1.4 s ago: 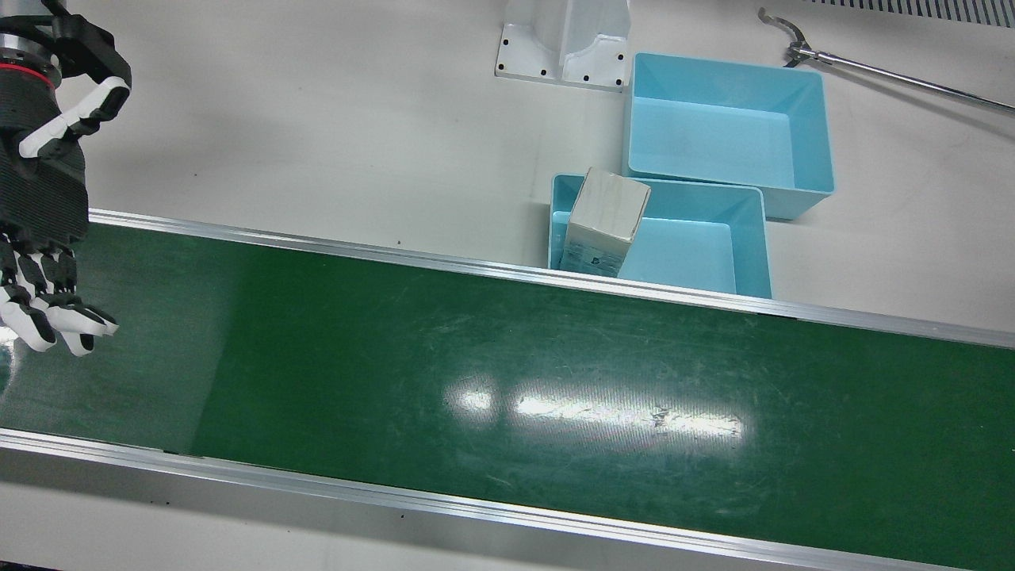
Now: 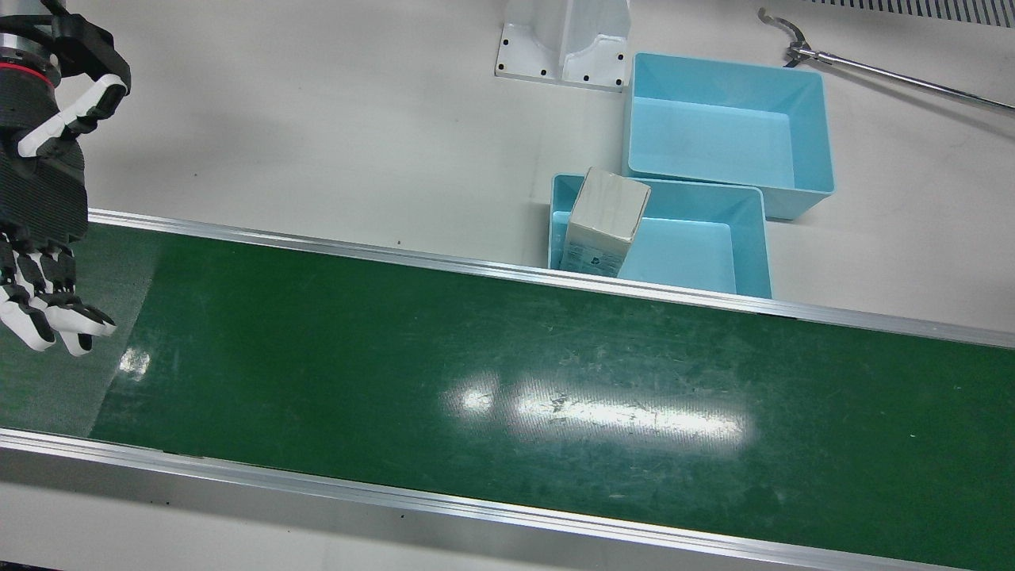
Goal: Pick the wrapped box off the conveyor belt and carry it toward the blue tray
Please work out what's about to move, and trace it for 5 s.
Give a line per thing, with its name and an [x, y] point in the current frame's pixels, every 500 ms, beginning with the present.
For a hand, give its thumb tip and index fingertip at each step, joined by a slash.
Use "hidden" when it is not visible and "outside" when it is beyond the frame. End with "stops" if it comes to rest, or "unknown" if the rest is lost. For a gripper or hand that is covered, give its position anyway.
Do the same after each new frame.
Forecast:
plastic-wrapped white box: hidden hidden hidden hidden [1013, 436] [1011, 431] [1009, 425] [986, 417] [960, 409] [929, 403] [895, 398]
white and black robot hand: [122, 82]/[114, 327] [120, 81]/[114, 326] [118, 79]/[114, 326] [117, 78]/[115, 324] [124, 82]/[123, 319] [206, 119]/[201, 340] [297, 160]/[287, 364] [340, 185]/[310, 386] [373, 208]/[319, 407] [389, 213]/[328, 414] [392, 204]/[336, 411]

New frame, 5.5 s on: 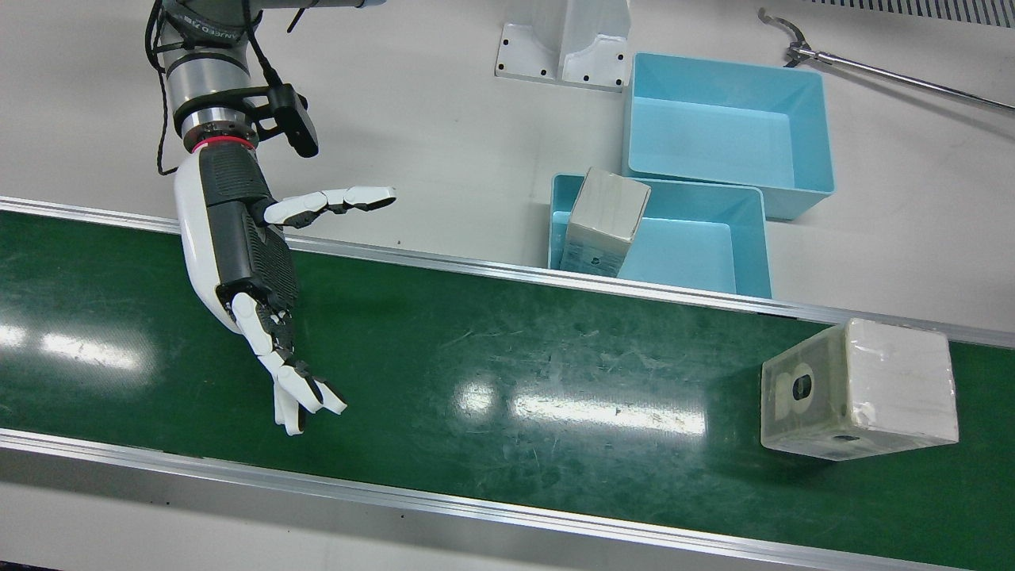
plastic-wrapped white box: [858, 392] [816, 385] [775, 379] [736, 374] [696, 368] [656, 362] [615, 355] [571, 348] [526, 341] [493, 333] [461, 324]
white and black robot hand: [395, 195]/[344, 408] [394, 194]/[344, 408] [394, 195]/[346, 406] [394, 196]/[348, 405] [395, 198]/[350, 403] [402, 201]/[361, 404] [413, 206]/[375, 405] [426, 217]/[392, 411] [441, 233]/[411, 419] [445, 242]/[439, 396] [450, 252]/[467, 373]

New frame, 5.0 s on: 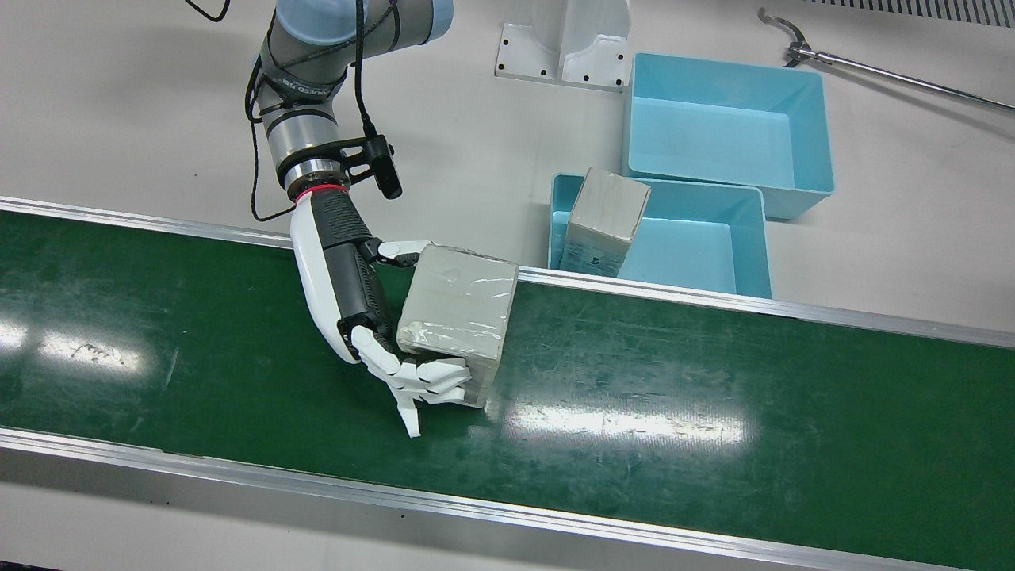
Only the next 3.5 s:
plastic-wrapped white box: [458, 324] [494, 239] [529, 154] [600, 185] [673, 223] [739, 257] [722, 237] [706, 217]
white and black robot hand: [450, 252]/[469, 371] [498, 169]/[493, 296] [545, 85]/[517, 221] [600, 94]/[584, 247] [656, 108]/[653, 277] [708, 119]/[719, 303] [721, 95]/[753, 266] [734, 71]/[787, 228]

